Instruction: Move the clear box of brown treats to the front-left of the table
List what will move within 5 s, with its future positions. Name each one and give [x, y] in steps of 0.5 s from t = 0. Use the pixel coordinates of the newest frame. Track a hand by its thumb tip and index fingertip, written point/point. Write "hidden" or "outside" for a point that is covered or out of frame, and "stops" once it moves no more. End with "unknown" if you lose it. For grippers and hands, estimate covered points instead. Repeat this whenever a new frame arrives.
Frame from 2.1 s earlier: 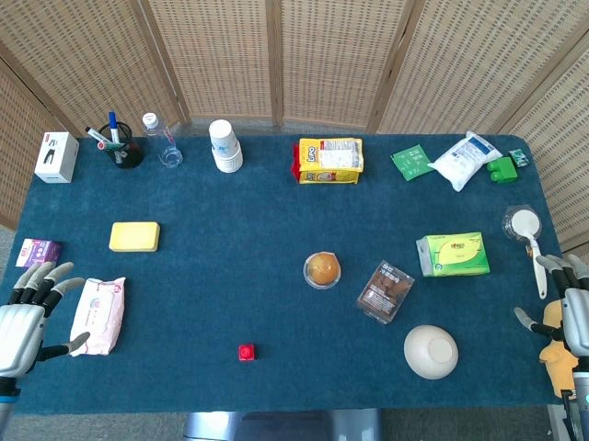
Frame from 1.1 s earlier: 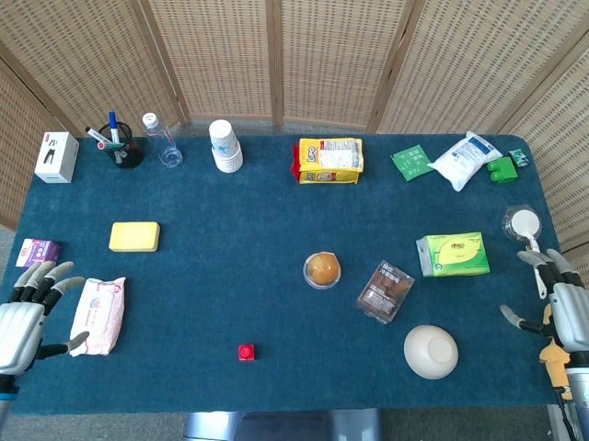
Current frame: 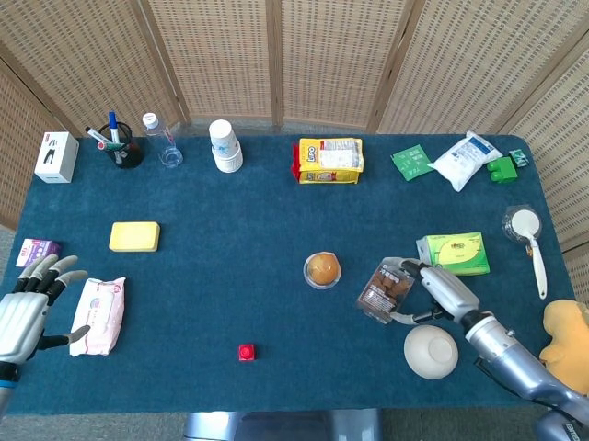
clear box of brown treats: [386, 291] [386, 291] [386, 291] [385, 292] [377, 307] [370, 320] [365, 328] [365, 328] [365, 328] [363, 328] [350, 330]
right robot hand: [391, 314]/[383, 262] [388, 305]/[382, 254] [391, 300]/[388, 251] [393, 303]/[388, 256] [383, 318]/[374, 268] [369, 332]/[356, 280] [373, 325]/[359, 270] [400, 308]/[384, 251] [403, 312]/[379, 259] [390, 321]/[359, 273] [368, 321]/[335, 275]

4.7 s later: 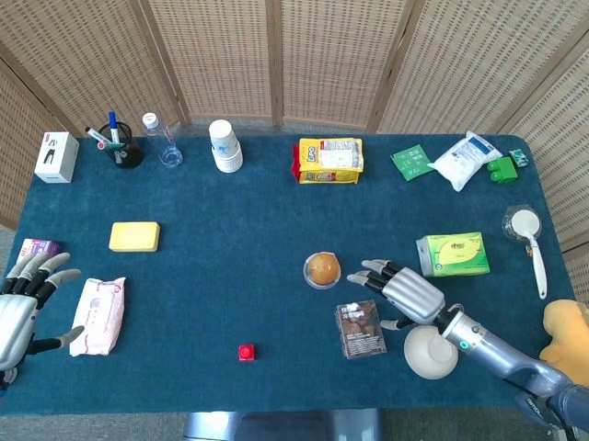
clear box of brown treats: [361, 329] [342, 331] [337, 332] [332, 333] [332, 333] [332, 333] [332, 333] [329, 334] [328, 334] [323, 332] [308, 326]
left robot hand: [83, 327]/[80, 272] [78, 328]/[75, 273] [81, 327]/[78, 272] [84, 326]/[82, 271] [86, 321]/[83, 266] [83, 322]/[80, 266] [79, 323]/[76, 267] [78, 323]/[75, 267] [85, 322]/[80, 266] [75, 324]/[71, 267] [66, 327]/[60, 269]
right robot hand: [381, 323]/[348, 277] [359, 320]/[327, 273] [368, 319]/[335, 269] [377, 322]/[345, 269] [387, 342]/[352, 288] [375, 352]/[336, 300] [361, 357]/[320, 306] [351, 354]/[310, 304] [363, 353]/[320, 303] [349, 350]/[305, 302] [329, 344]/[285, 296]

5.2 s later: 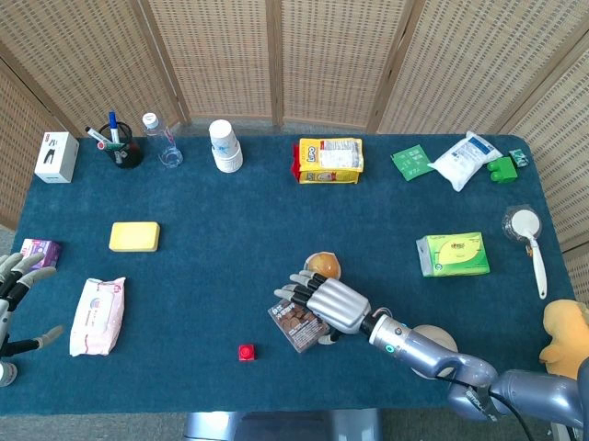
clear box of brown treats: [300, 322] [288, 317] [279, 312] stops
left robot hand: [63, 328]/[55, 270] [57, 329]/[49, 271] [52, 332]/[42, 274] [62, 331]/[55, 272] [92, 330]/[91, 272] [122, 334]/[132, 278] [172, 341]/[201, 292] [236, 355]/[281, 322] [259, 363]/[306, 346] [263, 357]/[302, 345] [260, 350]/[290, 340]
right robot hand: [319, 340]/[275, 292] [306, 337]/[261, 289] [293, 336]/[248, 289] [310, 335]/[265, 288] [365, 323]/[330, 270] [433, 302]/[417, 248] [473, 293]/[469, 239] [493, 290]/[494, 237] [505, 291]/[510, 237] [511, 291]/[516, 237] [512, 290]/[520, 235]

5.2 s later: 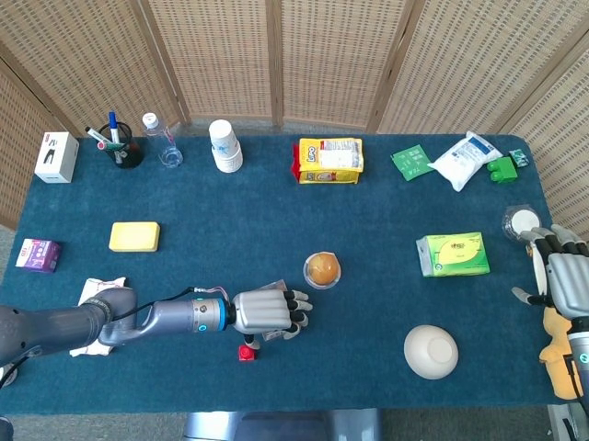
clear box of brown treats: [274, 311] [258, 306] [243, 305] [227, 307] [212, 309] [211, 309] [201, 310] [188, 312] [188, 312] [187, 317] [184, 340]
left robot hand: [259, 347]/[285, 337] [241, 347]/[267, 335] [219, 350]/[246, 335] [191, 350]/[219, 330] [171, 345]/[201, 318] [194, 345]/[226, 319] [189, 346]/[220, 322] [173, 341]/[204, 307] [170, 334]/[200, 286] [171, 344]/[199, 294] [167, 366]/[199, 315]
right robot hand: [513, 289]/[521, 234] [510, 288]/[519, 232] [504, 287]/[511, 230] [499, 286]/[505, 227] [498, 286]/[504, 225] [504, 288]/[512, 227] [504, 287]/[514, 226] [497, 286]/[505, 225] stops

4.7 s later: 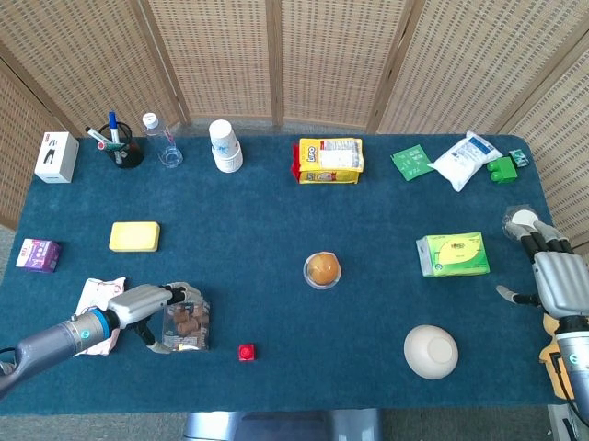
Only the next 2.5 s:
clear box of brown treats: [186, 325] [183, 350] [180, 360] stops
left robot hand: [170, 351]/[199, 300] [165, 376]/[200, 325] [161, 384]/[199, 335] [140, 340]/[166, 285] [85, 327]/[89, 269] [57, 339]/[48, 278]
right robot hand: [497, 288]/[506, 225] [494, 287]/[504, 223] [496, 286]/[506, 222] [499, 285]/[509, 223] [502, 294]/[512, 233] [503, 303]/[515, 241]

